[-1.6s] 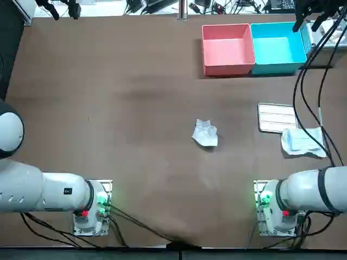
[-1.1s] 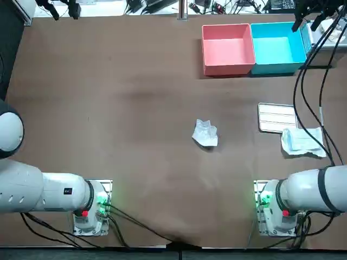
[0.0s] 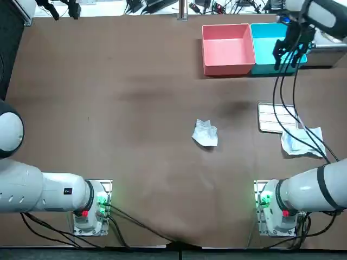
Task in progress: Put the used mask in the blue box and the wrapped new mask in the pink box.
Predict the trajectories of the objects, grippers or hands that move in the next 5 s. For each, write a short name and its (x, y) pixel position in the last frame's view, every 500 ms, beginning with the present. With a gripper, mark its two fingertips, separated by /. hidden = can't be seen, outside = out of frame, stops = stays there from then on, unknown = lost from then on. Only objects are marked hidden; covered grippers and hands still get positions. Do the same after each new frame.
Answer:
crumpled white used mask: (205, 133) (205, 133) (205, 133) (205, 133) (205, 133) (205, 133) (206, 130) (225, 103) (252, 66) (271, 40) (271, 40)
right gripper: (277, 69)/(293, 67) (253, 85)/(269, 83) (230, 101)/(244, 99) (213, 115)/(226, 114) (208, 129)/(220, 127) (209, 133)/(217, 132) (212, 128)/(216, 128) (232, 102)/(235, 103) (261, 65)/(264, 66) (279, 41)/(283, 42) (278, 41)/(281, 43)

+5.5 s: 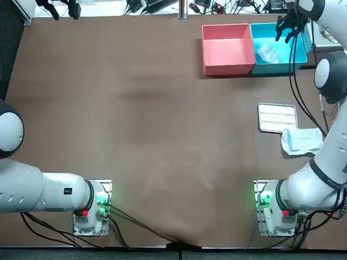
plastic-wrapped light blue mask: (303, 141) (303, 141) (303, 141) (303, 141) (303, 141) (303, 141) (304, 141) (302, 137) (300, 133) (298, 128) (286, 99)
right gripper: (277, 41)/(286, 43) (276, 47)/(292, 47) (278, 71)/(295, 70) (282, 101)/(299, 97) (286, 130)/(303, 124) (284, 137)/(301, 132) (284, 140)/(300, 135) (288, 135)/(301, 132) (293, 128)/(302, 126) (298, 121)/(303, 121) (289, 92)/(293, 92)

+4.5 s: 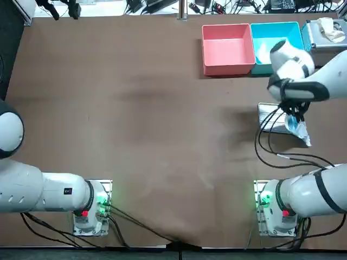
plastic-wrapped light blue mask: (298, 128) (286, 99) (275, 69) (262, 45) (245, 38) (237, 42) (234, 47) (228, 55) stops
right gripper: (298, 121)/(303, 121) (289, 92)/(293, 92) (279, 63)/(283, 63) (266, 39)/(270, 40) (249, 33)/(252, 34) (240, 37)/(243, 38) (237, 36)/(243, 38) (235, 32)/(248, 35) (240, 25)/(255, 28) (263, 17)/(281, 19) (286, 16)/(305, 18)

